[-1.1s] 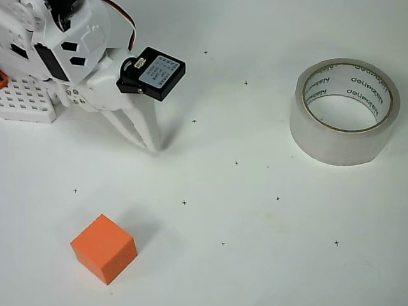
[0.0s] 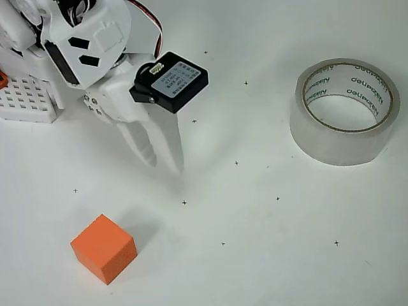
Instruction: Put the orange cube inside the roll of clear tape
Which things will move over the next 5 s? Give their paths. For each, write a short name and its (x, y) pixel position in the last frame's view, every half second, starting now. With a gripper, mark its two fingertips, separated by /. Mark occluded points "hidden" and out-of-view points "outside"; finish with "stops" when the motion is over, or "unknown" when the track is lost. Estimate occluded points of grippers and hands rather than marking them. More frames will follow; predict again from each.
orange cube: (104, 249) (104, 249) (104, 249) (104, 249) (104, 249) (104, 249) (119, 233) (155, 191) (199, 147) (270, 92) (306, 71)
white robot gripper: (153, 166)/(180, 173) (108, 168)/(149, 188) (83, 182)/(136, 210) (87, 206)/(143, 234) (84, 219)/(140, 250) (87, 231)/(137, 261) (101, 222)/(148, 250) (132, 182)/(182, 203) (170, 141)/(223, 154) (242, 95)/(296, 93) (279, 78)/(332, 69)

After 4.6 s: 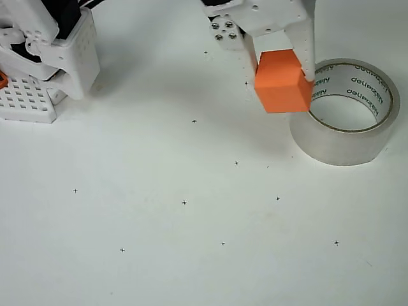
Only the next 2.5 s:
orange cube: (284, 81) (312, 68) (336, 59) (340, 69) (340, 91) (342, 106)
white robot gripper: (256, 86)/(310, 80) (285, 76)/(338, 67) (310, 69)/(361, 56) (315, 73)/(366, 60) (310, 78)/(372, 60) (307, 82)/(380, 60)

